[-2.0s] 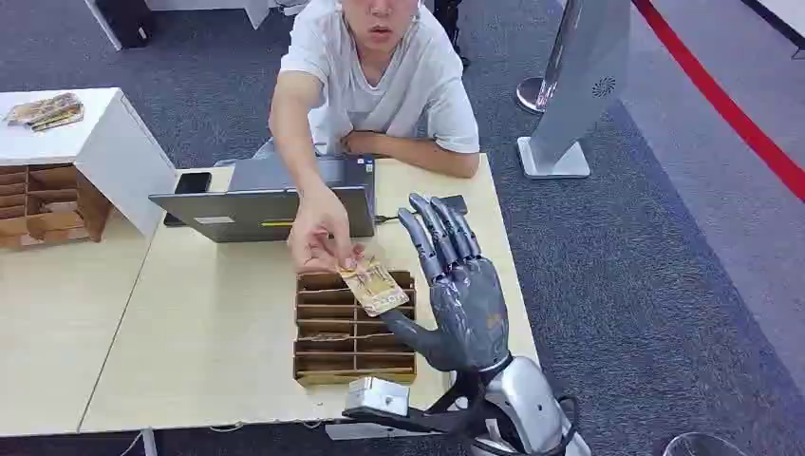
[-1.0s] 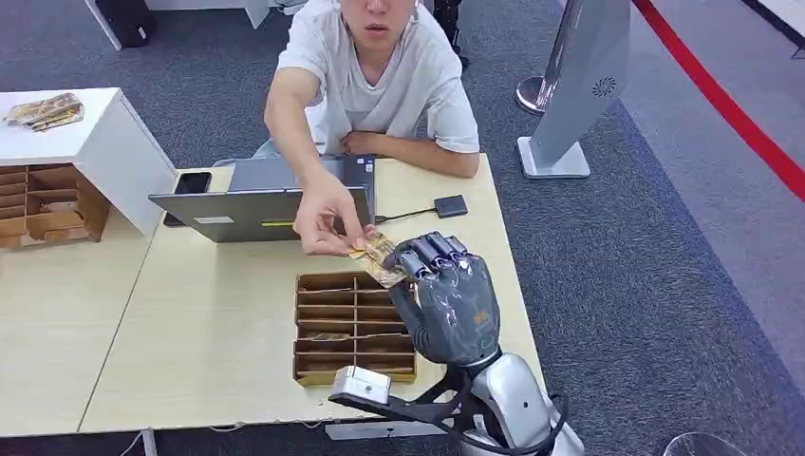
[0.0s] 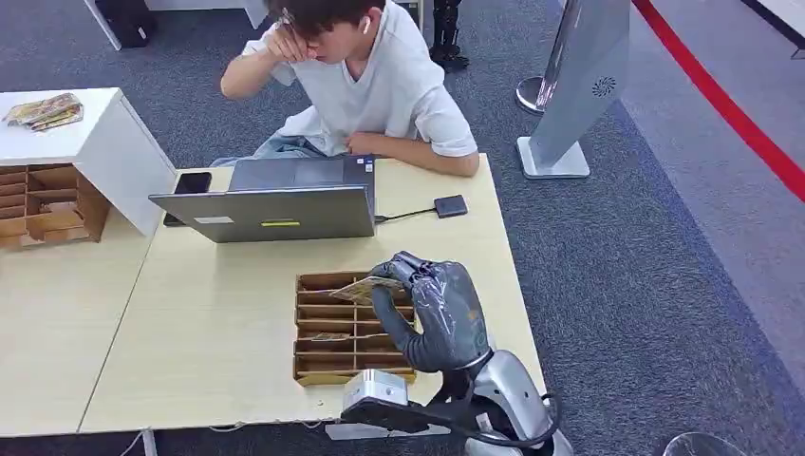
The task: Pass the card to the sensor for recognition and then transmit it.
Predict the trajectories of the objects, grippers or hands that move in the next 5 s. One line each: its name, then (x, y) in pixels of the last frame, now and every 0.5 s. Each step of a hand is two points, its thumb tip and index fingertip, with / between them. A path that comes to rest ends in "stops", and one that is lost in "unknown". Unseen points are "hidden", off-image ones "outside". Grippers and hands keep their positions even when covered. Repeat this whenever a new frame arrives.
yellow printed card: (365, 288) (387, 302) (425, 314) (444, 325) (448, 335) (451, 342) (453, 348) (455, 349) (456, 351) (463, 355) (471, 360)
stack of printed cards: (45, 112) (45, 112) (45, 112) (46, 112) (48, 111) (160, 111) (299, 112) (316, 119) (333, 126) stops
robot hand: (377, 290)/(371, 273) (405, 300)/(401, 283) (444, 309)/(443, 294) (458, 322)/(461, 306) (460, 333)/(467, 319) (461, 340)/(470, 326) (462, 345)/(473, 333) (463, 347)/(475, 335) (464, 350)/(478, 337) (471, 355)/(484, 342) (479, 360)/(493, 346)
human hand on the left: (306, 52)/(313, 52) (286, 108)/(284, 108) (285, 140)/(275, 140) (130, 54)/(121, 60) (78, 101)/(50, 96) (166, 108)/(145, 105) (289, 105)/(282, 107) (309, 111)/(306, 119) (329, 118)/(331, 130) (334, 117)/(332, 132) (336, 113)/(328, 132)
human hand on the right: (352, 139)/(350, 149) (358, 141)/(356, 150) (364, 142)/(361, 151) (364, 142)/(360, 151) (359, 141)/(355, 152) (343, 126)/(334, 144) (324, 107)/(309, 134) (327, 112)/(319, 135) (330, 117)/(328, 137) (334, 123)/(329, 140) (338, 130)/(329, 144)

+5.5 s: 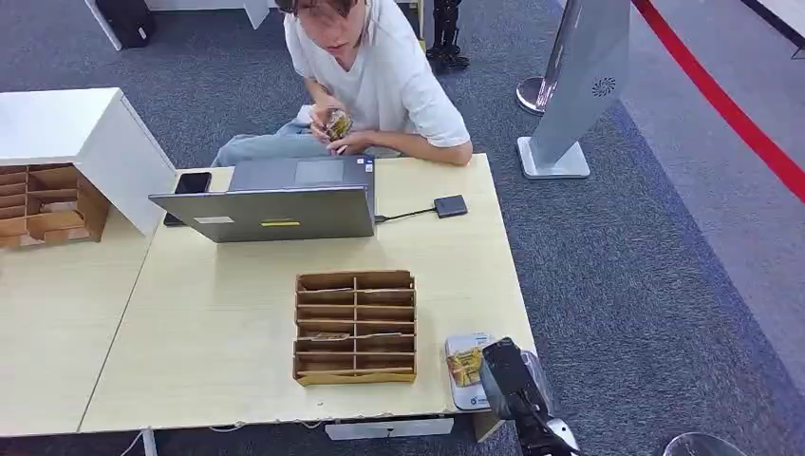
yellow printed card: (479, 364) (481, 368) (482, 369) (481, 367) (481, 366) (481, 363) (483, 349) (486, 335) (482, 310) (454, 279) (420, 266)
stack of printed cards: (337, 125) (346, 133) (347, 132) (344, 130) (343, 131) (342, 130) (343, 126) (343, 121) (335, 122) (337, 139) (342, 148)
robot hand: (487, 365)/(501, 351) (487, 370)/(502, 356) (488, 370)/(502, 356) (488, 369)/(502, 355) (487, 367)/(501, 354) (488, 364)/(501, 350) (493, 349)/(501, 335) (497, 334)/(502, 320) (496, 307)/(498, 292) (469, 278)/(469, 263) (434, 267)/(432, 250)
human hand on the left: (337, 110)/(323, 132) (357, 124)/(336, 143) (357, 122)/(335, 142) (352, 118)/(332, 139) (352, 120)/(331, 139) (352, 120)/(331, 139) (351, 113)/(331, 132) (350, 106)/(332, 126) (342, 105)/(321, 124) (338, 124)/(320, 149) (337, 159)/(328, 185)

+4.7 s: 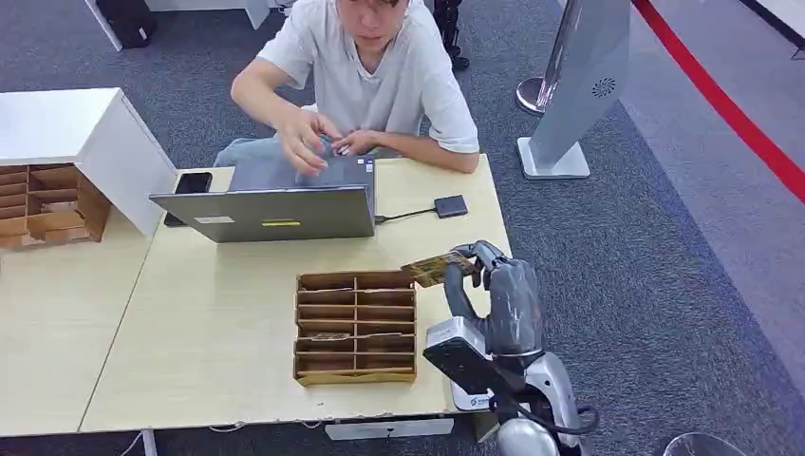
yellow printed card: (436, 268) (410, 264) (383, 259) (356, 254) (308, 166) (303, 122) (340, 135) hidden hidden hidden hidden
stack of printed cards: (342, 149) (342, 148) (342, 148) (342, 147) (341, 145) (340, 143) (339, 140) (338, 134) (341, 124) (342, 118) (343, 118)
robot hand: (453, 268)/(452, 252) (421, 265)/(418, 249) (390, 262)/(385, 245) (358, 260)/(352, 242) (329, 282)/(352, 204) (310, 305)/(351, 188) (314, 327)/(348, 210) (324, 342)/(342, 236) (328, 353)/(334, 252) (334, 361)/(331, 266) (343, 365)/(335, 276)
human hand on the left: (338, 136)/(324, 165) (336, 174)/(330, 199) (334, 212)/(335, 233) (332, 251)/(340, 267) (292, 160)/(297, 174) (295, 116)/(295, 126) (337, 133)/(331, 140) (342, 128)/(331, 138) (345, 111)/(329, 127) (347, 100)/(329, 121) (348, 98)/(330, 120)

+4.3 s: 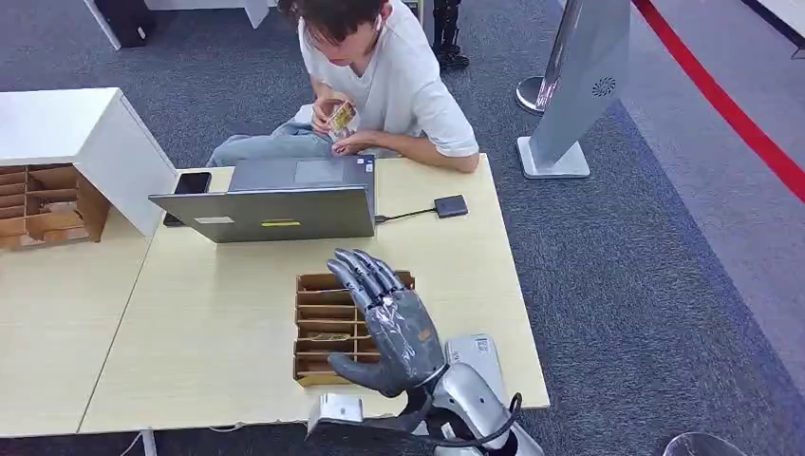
robot hand: (331, 359)/(330, 262) (339, 364)/(333, 272) (348, 368)/(337, 282) (356, 373)/(341, 292) (362, 361)/(351, 300) (367, 350)/(360, 308) (370, 348)/(363, 313) (375, 348)/(367, 318) (379, 350)/(372, 324) (382, 348)/(378, 330) (384, 344)/(381, 332)
human hand on the left: (347, 101)/(328, 121) (348, 99)/(330, 120) (348, 97)/(331, 119) (348, 94)/(332, 118) (353, 107)/(334, 129) (358, 119)/(337, 140) (357, 120)/(336, 142) (351, 110)/(334, 132) stops

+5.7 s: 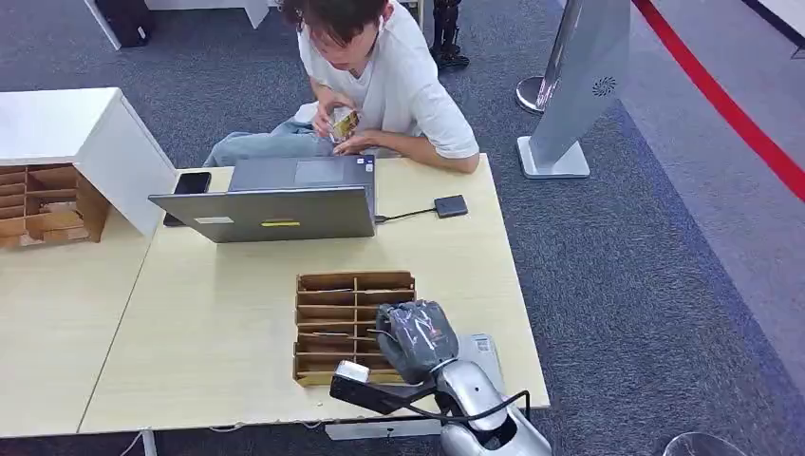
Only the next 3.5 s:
yellow printed card: (389, 335) (380, 324) (372, 291) (369, 278) (367, 269) (355, 251) (345, 238) (337, 232)
stack of printed cards: (345, 123) (348, 129) (346, 130) (343, 133) (340, 137) (343, 146) stops
robot hand: (381, 338)/(379, 327) (379, 327)/(377, 316) (380, 301)/(375, 288) (379, 293)/(374, 279) (379, 289)/(374, 274) (368, 270)/(362, 256) (356, 258)/(351, 240) (348, 258)/(346, 233)
human hand on the left: (351, 106)/(331, 125) (358, 121)/(337, 141) (358, 123)/(336, 142) (352, 118)/(331, 137) (344, 111)/(325, 131) (360, 186)/(324, 217) (357, 218)/(324, 248) (348, 210)/(314, 239)

